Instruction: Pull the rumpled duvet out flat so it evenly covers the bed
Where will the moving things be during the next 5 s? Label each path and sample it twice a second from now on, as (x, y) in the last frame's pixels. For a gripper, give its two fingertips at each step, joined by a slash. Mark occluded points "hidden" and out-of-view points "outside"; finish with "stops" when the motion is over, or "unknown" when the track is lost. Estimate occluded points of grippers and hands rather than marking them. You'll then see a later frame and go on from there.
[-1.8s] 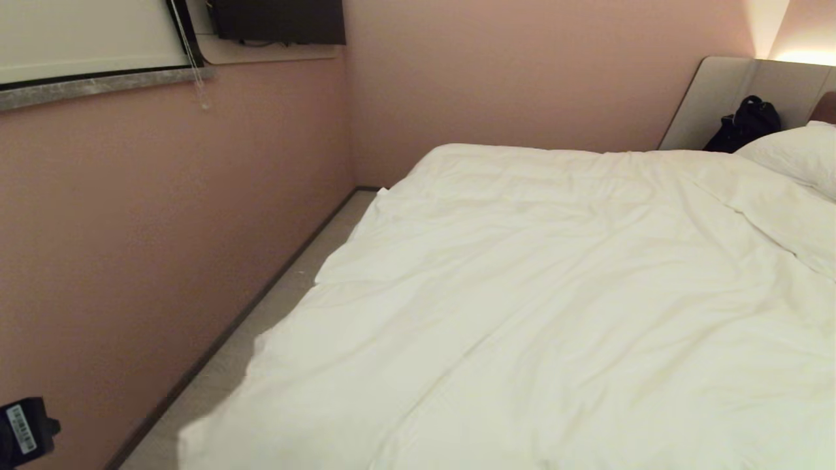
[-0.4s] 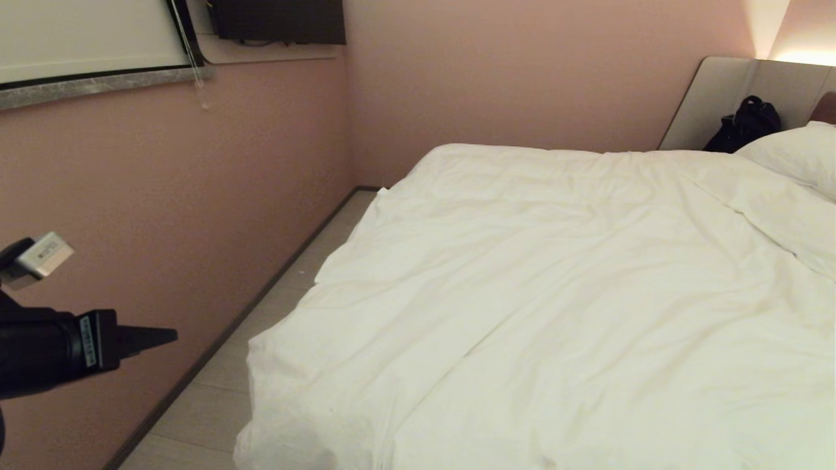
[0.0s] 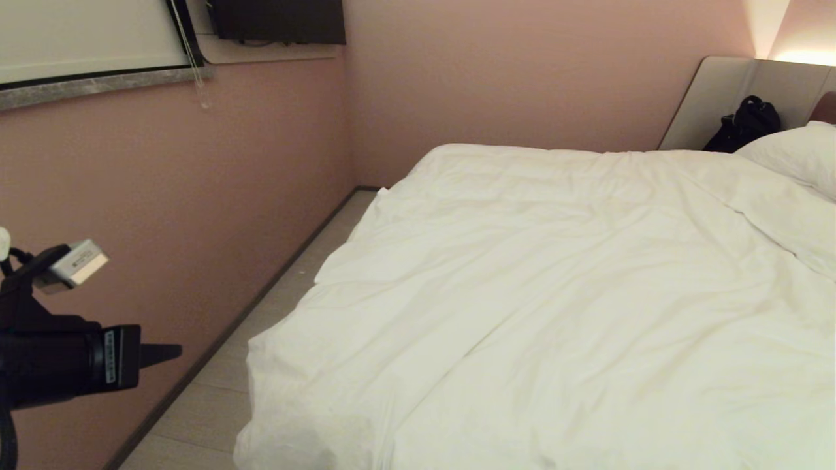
robot's left gripper: (168, 351)/(170, 350) (130, 358)/(132, 357) (64, 389)/(67, 389) (32, 435)/(35, 436) (100, 429)/(103, 429) (209, 398)/(211, 398) (265, 357)/(267, 357) (254, 356)/(256, 356) (260, 368)/(261, 368) (276, 368)/(277, 368) (295, 368)/(296, 368)

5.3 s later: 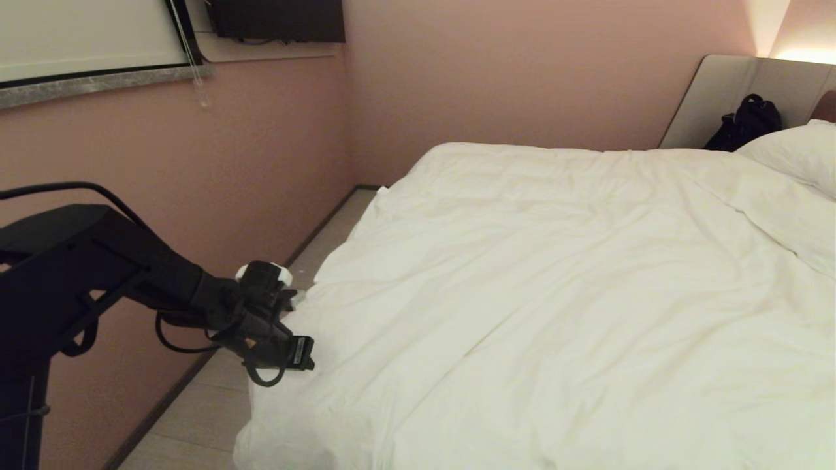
robot's left gripper: (290, 366)/(307, 366) (298, 370)/(335, 372) (309, 370)/(353, 374) (308, 368)/(356, 376) (309, 370)/(357, 379) (307, 371)/(356, 382) (307, 374)/(354, 385) (329, 379)/(332, 380) (329, 382)/(330, 382) (327, 336)/(328, 335) (307, 308)/(308, 308)

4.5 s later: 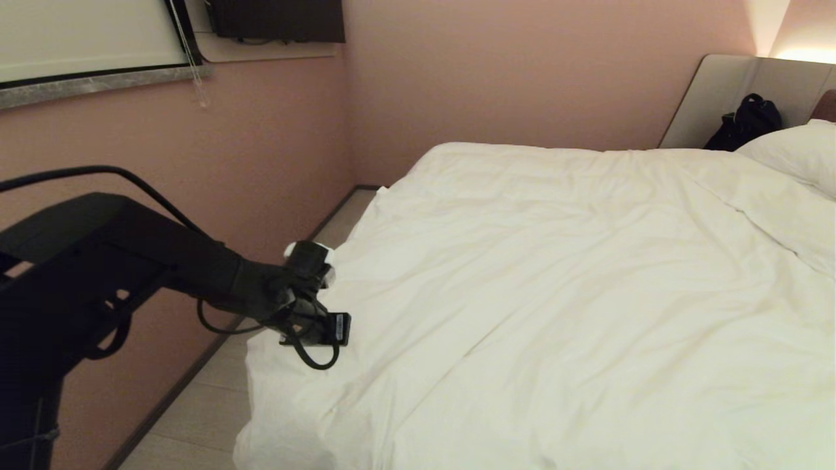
robot's left gripper: (328, 340)/(330, 340) (308, 308)/(309, 308) (300, 312)/(301, 312) (299, 310)/(300, 309) (304, 317)/(306, 316) (328, 328)/(329, 327) (330, 331)/(360, 327) (350, 349)/(396, 350) (359, 348)/(408, 354) (349, 340)/(398, 345) (338, 337)/(386, 340)

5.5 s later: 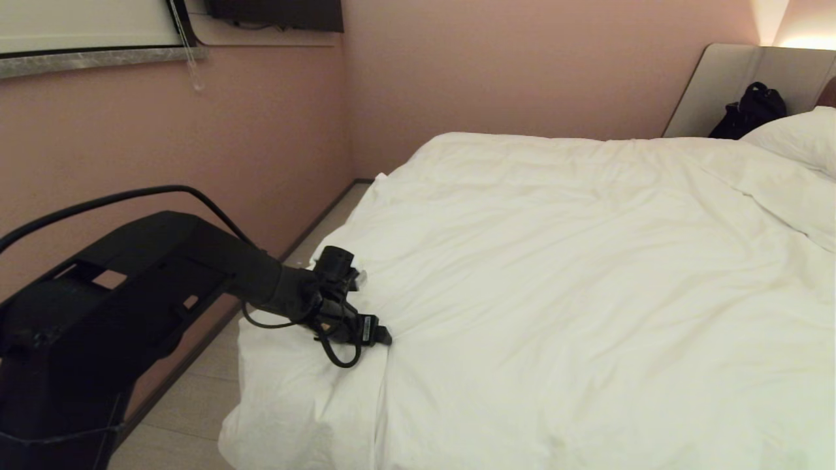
robot's left gripper: (335, 337)/(382, 339) (342, 336)/(364, 337) (345, 338)/(347, 338) (327, 331)/(328, 331) (317, 332)/(319, 332) (313, 332)/(315, 332) (316, 336)/(318, 336) (324, 331)/(326, 331) (319, 342)/(350, 343) (267, 297)/(312, 289) (257, 294)/(276, 288)

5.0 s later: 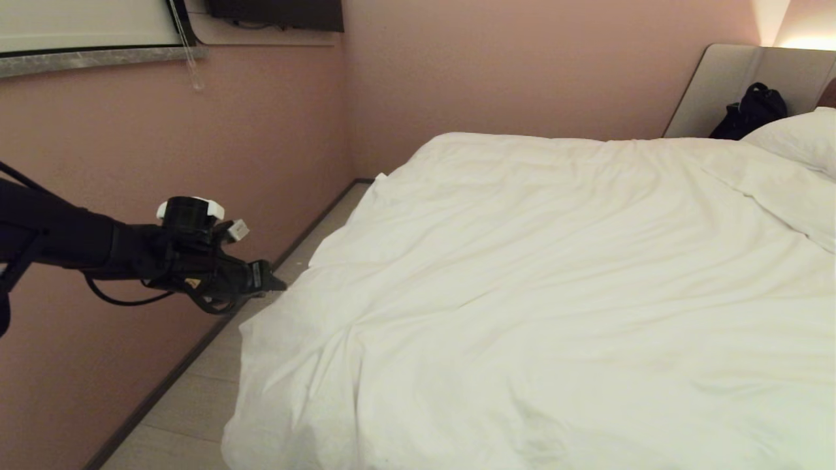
robot's left gripper: (257, 294)/(276, 288) (263, 297)/(264, 296) (261, 305)/(276, 301) (266, 308)/(292, 304) (263, 315)/(294, 316) (272, 319)/(306, 320) (275, 322)/(312, 326) (278, 323)/(314, 326) (290, 323)/(302, 325) (295, 323)/(296, 323) (270, 315)/(271, 315)

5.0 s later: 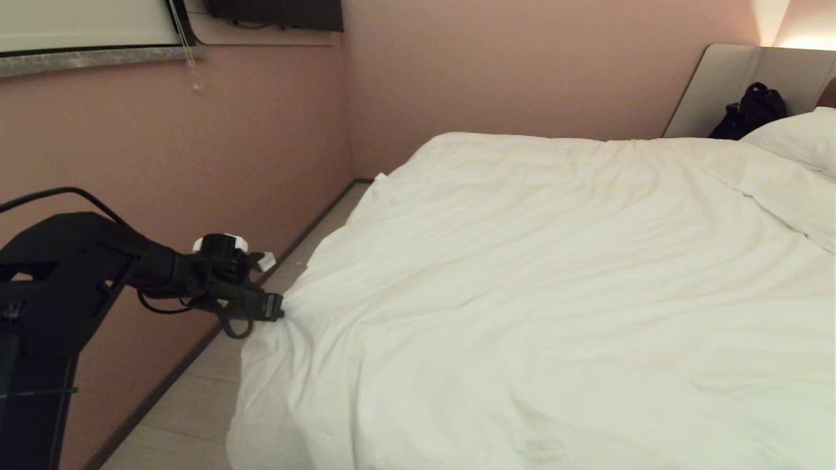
robot's left gripper: (270, 315)/(271, 315) (249, 303)/(250, 303) (241, 300)/(242, 300) (240, 303)/(242, 303) (242, 308)/(243, 308) (237, 309)/(261, 307) (226, 299)/(265, 294) (191, 293)/(245, 279) (150, 319)/(161, 318) (80, 365)/(83, 365) (20, 398)/(23, 399)

